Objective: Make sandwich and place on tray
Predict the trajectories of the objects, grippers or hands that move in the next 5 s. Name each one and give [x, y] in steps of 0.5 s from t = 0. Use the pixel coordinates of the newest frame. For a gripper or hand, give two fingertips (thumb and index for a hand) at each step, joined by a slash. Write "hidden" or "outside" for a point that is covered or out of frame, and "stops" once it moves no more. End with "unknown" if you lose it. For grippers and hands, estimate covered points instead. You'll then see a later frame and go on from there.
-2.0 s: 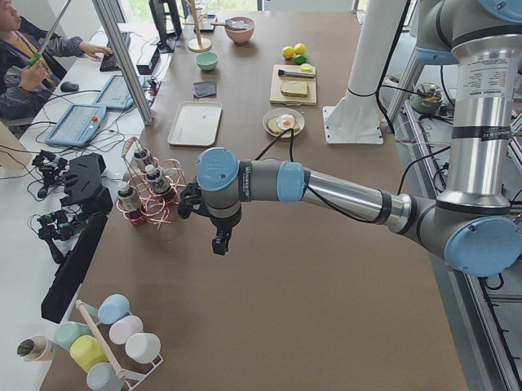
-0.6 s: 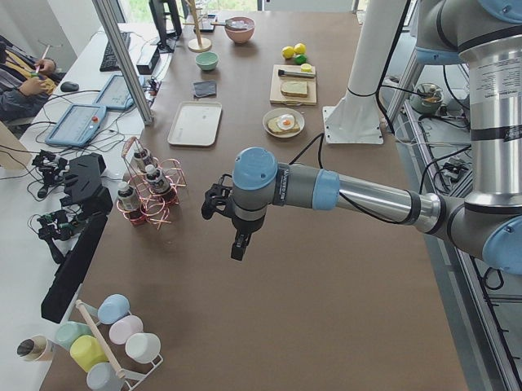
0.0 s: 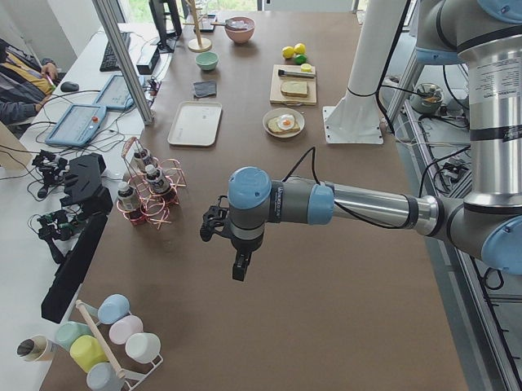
robot's right gripper: [270, 4]/outside [270, 7]/[270, 1] [270, 18]/[269, 14] [271, 36]/[272, 33] [278, 53]/[279, 50] [284, 73]/[286, 70] [289, 82]/[290, 78] [290, 85]/[291, 81] [291, 85]/[291, 84] [290, 83]/[290, 82] [286, 90]/[286, 89]

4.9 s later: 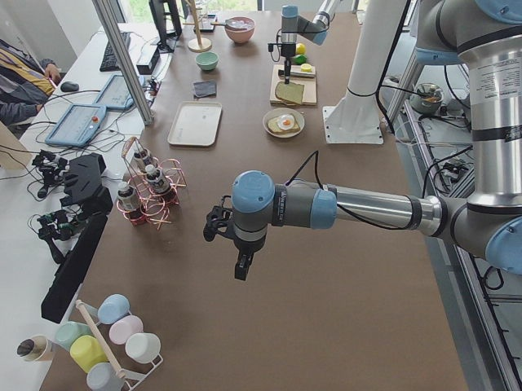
bread slice: [290, 92] [290, 109] [289, 118] stops
robot's left gripper: [243, 275]/[252, 246] [242, 275]/[252, 246] [243, 275]/[252, 246] [247, 277]/[256, 248] [249, 277]/[258, 248] [245, 252]/[253, 225] [254, 206]/[258, 183] [267, 174]/[268, 154] [281, 159]/[281, 140] [291, 145]/[290, 130] [295, 144]/[293, 132]
robot's right gripper: [287, 86]/[287, 85] [286, 102]/[286, 102] [284, 113]/[284, 113] [284, 114]/[284, 113] [283, 114]/[282, 113] [277, 108]/[277, 106] [272, 91]/[273, 90] [265, 76]/[267, 75] [262, 61]/[264, 60] [264, 55]/[265, 54] [264, 53]/[265, 52]

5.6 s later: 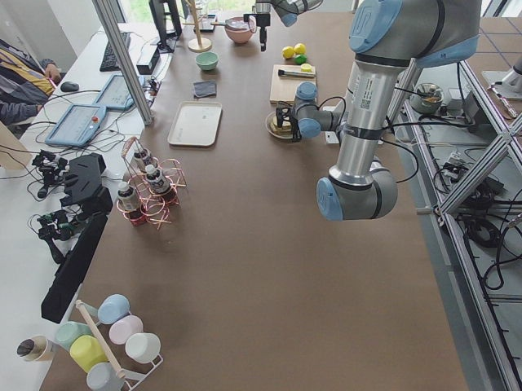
bread slice: [288, 120] [290, 119] [278, 116] [251, 111] [221, 116] [195, 121] [196, 120] [196, 119] hidden hidden hidden
round white plate: [286, 124] [288, 123] [277, 120] [250, 113] [220, 119] [194, 125] [194, 124] [194, 124] hidden hidden hidden
bread slice with fried egg: [286, 125] [288, 125] [277, 122] [250, 116] [220, 121] [194, 126] [194, 126] [194, 126] hidden hidden hidden
reacher tool with green handle: [39, 62] [39, 62] [39, 62] [39, 62] [39, 62] [39, 62] [39, 62] [39, 62] [39, 64] [45, 64] [57, 58]
hand on the left: [41, 105]/[45, 105] [41, 105]/[45, 105] [41, 105]/[45, 105] [41, 105]/[45, 105] [41, 105]/[45, 105] [41, 105]/[45, 105] [43, 100]/[47, 101] [44, 96]/[49, 98] [46, 92]/[52, 95] [47, 88]/[53, 91] [46, 83]/[53, 88]
hand on the right: [47, 74]/[55, 82] [47, 74]/[55, 82] [47, 74]/[55, 82] [47, 74]/[55, 82] [47, 74]/[55, 82] [47, 74]/[55, 82] [47, 74]/[55, 82] [47, 73]/[55, 82] [46, 72]/[54, 80] [50, 68]/[58, 72] [58, 61]/[66, 60]
robot's left gripper: [294, 142]/[293, 133] [293, 142]/[293, 135] [290, 135]/[290, 135] [256, 130]/[256, 129] [211, 132]/[211, 132] [195, 136]/[195, 133] [193, 138]/[192, 122] [197, 146]/[201, 131] [189, 169]/[200, 151] [196, 225]/[210, 200] [220, 265]/[231, 235]
robot's right gripper: [264, 53]/[265, 51] [264, 53]/[265, 51] [264, 52]/[265, 51] [261, 46]/[262, 45] [261, 42]/[262, 42] [261, 42]/[262, 42] [260, 42]/[262, 42] [252, 31]/[253, 28] [252, 12]/[251, 7] [257, 2]/outside [261, 1]/outside

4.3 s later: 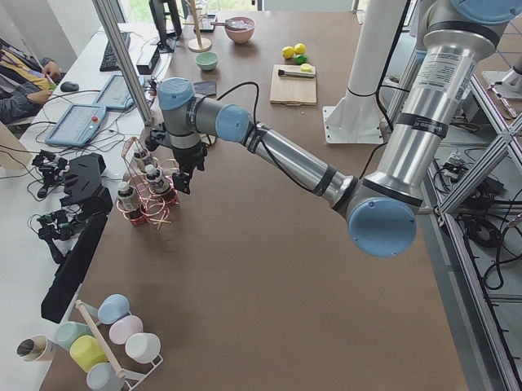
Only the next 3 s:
reacher tool with green handle: [39, 66] [51, 61] [63, 56] [73, 53] [76, 58] [76, 60] [75, 62]
hand on the left: [47, 90]/[53, 93] [46, 86]/[53, 89] [45, 81]/[52, 86] [45, 77]/[53, 83] [50, 77]/[57, 82] [50, 85]/[56, 88] [48, 94]/[53, 96]
hand on the right: [46, 72]/[54, 78] [54, 65]/[62, 66] [62, 57]/[70, 54] [69, 53]/[77, 47] [73, 58]/[79, 52] [73, 56]/[79, 52] [73, 53]/[79, 49]
robot's left gripper: [188, 193]/[201, 172] [210, 252]/[222, 224] [227, 271]/[238, 241] [230, 270]/[242, 240] [232, 272]/[244, 242] stops
robot's right gripper: [255, 5]/[253, 0] [259, 1]/outside [262, 0]/outside outside stops

